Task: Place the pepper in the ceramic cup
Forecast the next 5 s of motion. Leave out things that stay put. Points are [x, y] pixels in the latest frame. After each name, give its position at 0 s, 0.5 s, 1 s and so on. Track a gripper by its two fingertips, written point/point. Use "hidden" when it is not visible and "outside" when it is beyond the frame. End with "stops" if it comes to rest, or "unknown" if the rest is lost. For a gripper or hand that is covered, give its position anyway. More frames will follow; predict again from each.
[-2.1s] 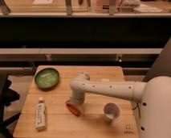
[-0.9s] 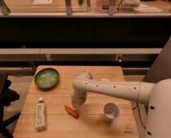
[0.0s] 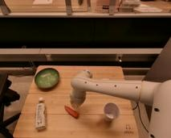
robot's right gripper: [81, 112]/[69, 105] [83, 114]/[67, 104] [82, 114]/[66, 105] [83, 116]/[66, 107] [82, 117]/[65, 108] [82, 118]/[65, 109] [82, 118]/[65, 109] stops

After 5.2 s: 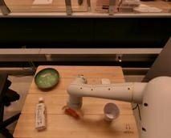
red pepper: [72, 112] [72, 113] [72, 113] [72, 112] [72, 112] [72, 112] [71, 111] [71, 110] [71, 110] [71, 109] [72, 108]
robot's right gripper: [81, 118]/[64, 110] [81, 118]/[64, 110] [81, 118]/[65, 110] [81, 117]/[65, 110] [79, 116]/[66, 110] [78, 115]/[68, 111] [76, 113]/[72, 111] [74, 112]/[73, 112] [74, 112]/[73, 111] stops

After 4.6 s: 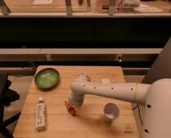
red pepper: [71, 109] [72, 107] [73, 105] [74, 102] [75, 97] [77, 94] [80, 93] [86, 94] [92, 95] [99, 96] [105, 98]
robot's right gripper: [74, 111]/[73, 111] [73, 111]/[72, 110] [74, 108]/[73, 108] [75, 105]/[73, 105] [76, 101]/[75, 100] [78, 98]/[77, 97] [81, 96]/[80, 95] [89, 97]/[88, 96] [95, 97]/[94, 97] [101, 99]/[100, 98] [107, 101]/[106, 100]

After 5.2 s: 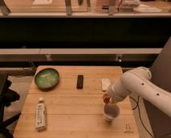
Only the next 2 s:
red pepper: [107, 99] [109, 101] [109, 101] stops
robot's right gripper: [107, 102]/[107, 101] [109, 103]/[108, 102] [110, 104]/[109, 103] [113, 107]/[107, 100] [117, 110]/[105, 97]

